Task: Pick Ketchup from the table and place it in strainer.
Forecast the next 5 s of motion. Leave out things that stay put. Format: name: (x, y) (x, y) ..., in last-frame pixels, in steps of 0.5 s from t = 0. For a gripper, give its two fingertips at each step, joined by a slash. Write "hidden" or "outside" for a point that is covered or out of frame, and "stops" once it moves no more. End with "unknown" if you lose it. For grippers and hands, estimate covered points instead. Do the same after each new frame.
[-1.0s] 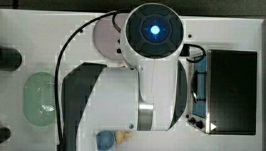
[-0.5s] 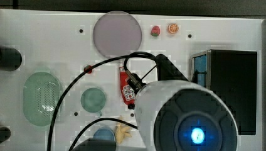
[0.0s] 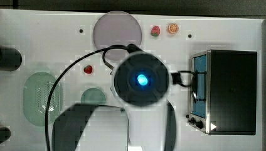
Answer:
red ketchup bottle: hidden hidden hidden (127, 88) (127, 87) (126, 87) (122, 85) (105, 77) (54, 93) (36, 106) (41, 100)
gripper: (145, 94)/(122, 79) (138, 93)/(115, 90) (139, 88)/(117, 90) (136, 92)/(118, 94) (136, 91)/(119, 94) (134, 90)/(122, 92) (134, 94)/(120, 96) (112, 87)/(94, 89) (59, 103)/(41, 105) (38, 117)/(21, 117) (44, 114)/(24, 113)

